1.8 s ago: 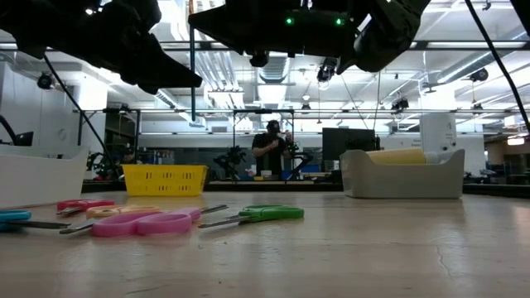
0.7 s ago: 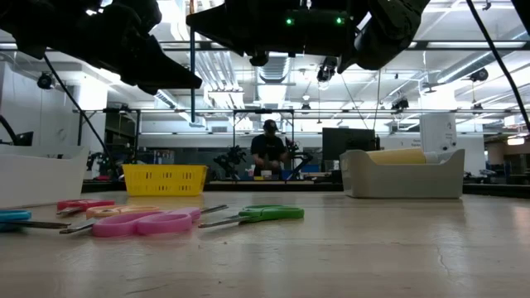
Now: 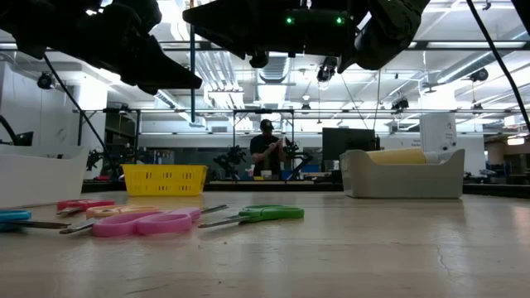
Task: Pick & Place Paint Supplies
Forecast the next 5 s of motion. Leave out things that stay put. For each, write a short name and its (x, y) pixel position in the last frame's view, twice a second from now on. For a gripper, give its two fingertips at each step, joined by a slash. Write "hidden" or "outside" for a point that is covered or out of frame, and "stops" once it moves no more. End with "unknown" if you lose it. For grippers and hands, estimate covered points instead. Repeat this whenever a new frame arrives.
blue paintbrush: (193, 60) (190, 65) (168, 65) (146, 65) (132, 65) hidden hidden hidden hidden hidden hidden
robot's left gripper: (200, 83)/(200, 83) (197, 90)/(197, 90) (197, 91)/(197, 90) (185, 104)/(185, 104) (75, 77)/(76, 77) outside outside outside outside outside outside/(5, 115)
robot's right gripper: (185, 15)/(195, 28) (196, 17)/(205, 32) (277, 70)/(281, 83) (301, 93)/(302, 104) (301, 100)/(303, 110) stops

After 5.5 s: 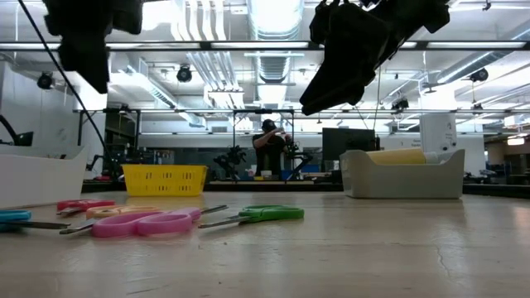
red scissors: (83, 206) (83, 206) (83, 206) (83, 206) (83, 206) (83, 206) (82, 206) (84, 206) (87, 205) stops
robot's left gripper: (106, 93)/(107, 82) (114, 105)/(108, 98) (114, 122)/(109, 116) (100, 138)/(96, 134) (98, 177)/(92, 180) (96, 187)/(88, 190) (93, 199)/(82, 203) (95, 199)/(85, 203) (93, 202)/(93, 202) (99, 198)/(99, 199) (105, 193)/(105, 193)

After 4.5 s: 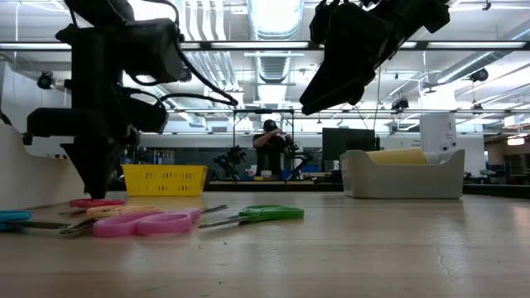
red scissors: (94, 204) (91, 205) (92, 205) (92, 205) (93, 205) (120, 203) (126, 202) (126, 202) (126, 202) (126, 202) (133, 202)
robot's left gripper: (99, 198)/(99, 199) (105, 193)/(105, 193) (107, 193)/(107, 193) (105, 200)/(98, 203) (115, 205)/(111, 207) (146, 198)/(143, 200) (140, 204)/(139, 206) (134, 199)/(137, 200) (134, 202)/(142, 203) (137, 203)/(145, 204) (142, 204)/(143, 204)

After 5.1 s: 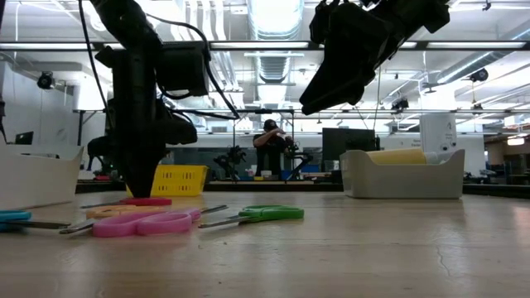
red scissors: (135, 202) (147, 177) (160, 151) (170, 134) (173, 148) (176, 162) (173, 173) hidden hidden hidden hidden
robot's left gripper: (142, 204)/(143, 204) (155, 194)/(155, 194) (159, 162)/(159, 162) (185, 129)/(185, 130) (187, 147)/(187, 147) (187, 160)/(187, 161) (181, 171)/(181, 171) (182, 170)/(181, 172) (190, 157)/(189, 159) (185, 150)/(188, 150) (154, 139)/(156, 136)

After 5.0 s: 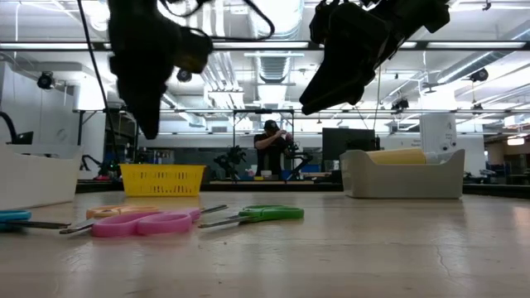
orange scissors: (113, 215) (113, 215) (113, 215) (113, 216) (104, 217) (83, 218) (92, 210) (126, 171) (143, 147) (155, 140) (173, 146)
blue scissors: (18, 221) (18, 221) (18, 221) (18, 221) (19, 219) (22, 217) (26, 217) stops
robot's left gripper: (154, 139)/(156, 136) (133, 143)/(138, 138) (117, 183)/(124, 179) (104, 213)/(110, 212) (105, 213)/(109, 212) (107, 213)/(107, 213) (121, 205)/(121, 204) (150, 165)/(151, 165) (152, 144)/(153, 144) (172, 133)/(172, 134) (190, 135)/(190, 135)

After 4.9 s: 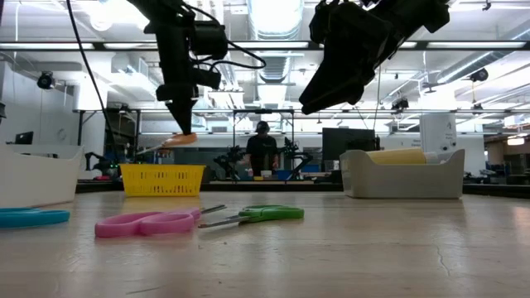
orange scissors: (172, 142) (174, 158) (173, 173) hidden hidden hidden hidden hidden hidden hidden hidden
robot's left gripper: (188, 135)/(188, 135) (188, 151)/(188, 151) (186, 169)/(186, 169) (188, 169)/(185, 170) (178, 155)/(178, 155) (164, 148)/(165, 148) (126, 145)/(129, 146) (99, 150)/(107, 146) (32, 200)/(40, 195) (30, 223)/(39, 221) (32, 223)/(36, 222)

